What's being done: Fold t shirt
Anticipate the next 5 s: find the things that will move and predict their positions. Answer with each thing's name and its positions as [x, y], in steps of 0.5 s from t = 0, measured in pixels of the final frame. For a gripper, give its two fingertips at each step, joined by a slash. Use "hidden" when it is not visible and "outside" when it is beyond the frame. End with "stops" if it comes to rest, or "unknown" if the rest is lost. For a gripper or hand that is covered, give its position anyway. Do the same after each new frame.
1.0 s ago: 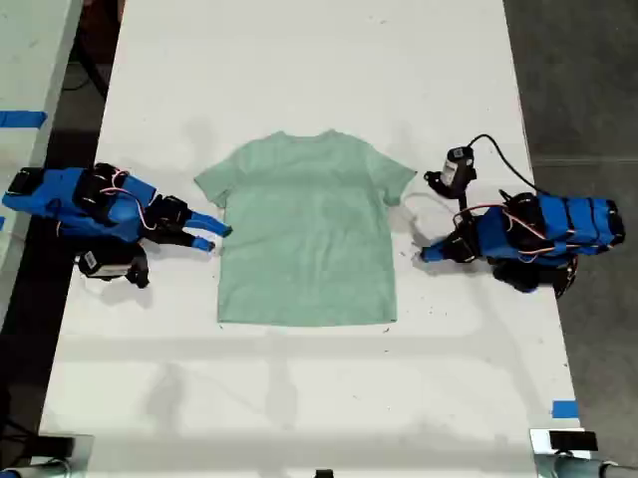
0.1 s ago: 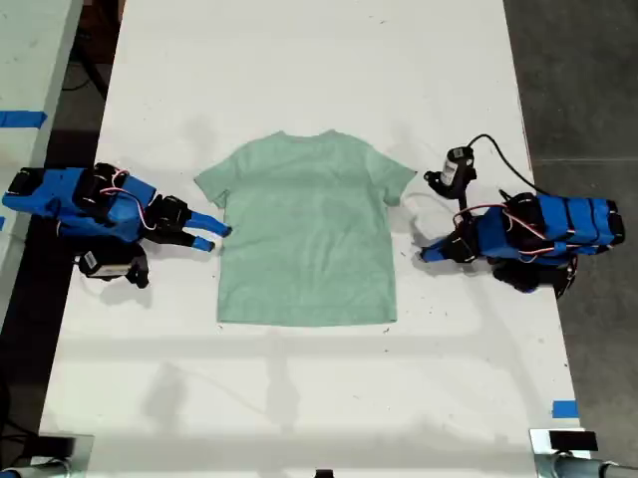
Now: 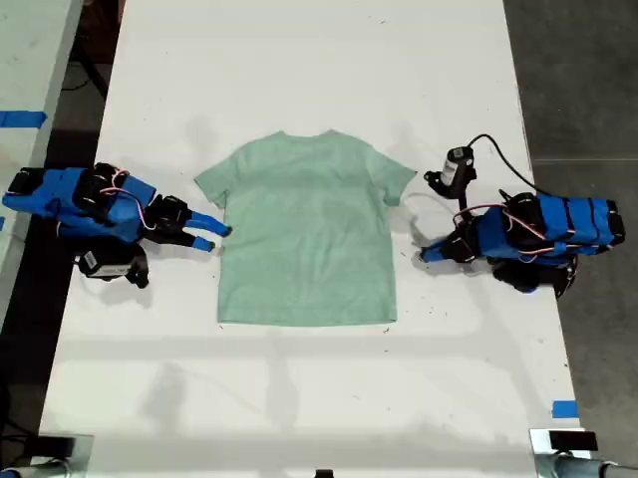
robot's right gripper: [423, 259]/[424, 258] [404, 245]/[405, 245] [407, 168]/[415, 168] [415, 170]/[432, 174] [413, 174]/[416, 175] [414, 175]/[429, 179] [397, 168]/[401, 169] [352, 151]/[355, 151] [328, 187]/[344, 181] [396, 169]/[408, 169] [427, 207]/[429, 208]

